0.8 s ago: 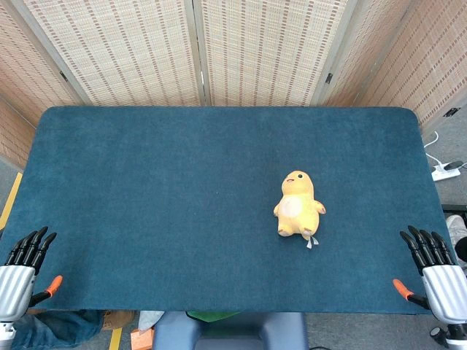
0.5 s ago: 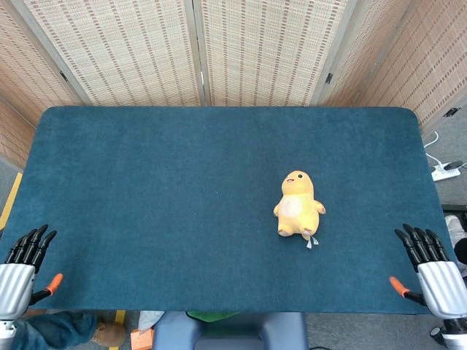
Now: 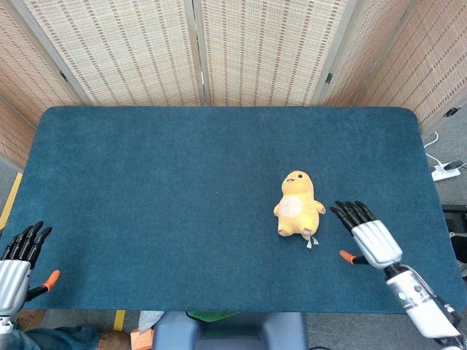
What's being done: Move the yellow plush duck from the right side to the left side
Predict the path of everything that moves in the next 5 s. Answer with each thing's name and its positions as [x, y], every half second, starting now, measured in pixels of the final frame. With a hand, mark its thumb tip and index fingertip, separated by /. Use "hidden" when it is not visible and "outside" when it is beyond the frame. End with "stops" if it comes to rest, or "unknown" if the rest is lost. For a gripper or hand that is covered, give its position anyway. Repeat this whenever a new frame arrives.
yellow plush duck: [298, 206] [297, 207] [292, 209] [226, 225] [195, 239] [190, 242] [191, 242] [192, 242] [192, 242] [191, 244] [173, 243]
left robot hand: [58, 271]/[51, 227] [56, 271]/[50, 227] [56, 273]/[49, 228] [53, 271]/[44, 227] [48, 271]/[37, 226] [46, 272]/[35, 227] [80, 279]/[78, 235] [134, 283]/[145, 245] [182, 280]/[205, 246] [190, 274]/[212, 245] [173, 271]/[191, 248]
right robot hand: [341, 252]/[331, 208] [310, 239]/[297, 201] [299, 232]/[285, 203] [238, 246]/[218, 222] [207, 257]/[185, 235] [204, 265]/[176, 233] [280, 270]/[262, 229] [360, 282]/[357, 234] [400, 298]/[406, 248] [405, 299]/[414, 248] [399, 298]/[407, 247]

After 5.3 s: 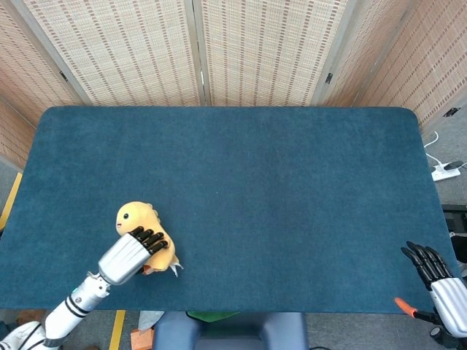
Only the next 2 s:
yellow plush duck: [147, 239] [100, 239] [100, 252] [121, 251] [125, 256]
left robot hand: [150, 268]/[167, 244] [104, 265]/[120, 244] [107, 273]/[125, 233] [113, 271]/[125, 230] [106, 282]/[117, 237]
right robot hand: [396, 299]/[401, 248] [379, 300]/[382, 251] [367, 299]/[367, 250] [370, 303]/[371, 254] [369, 304]/[371, 255]

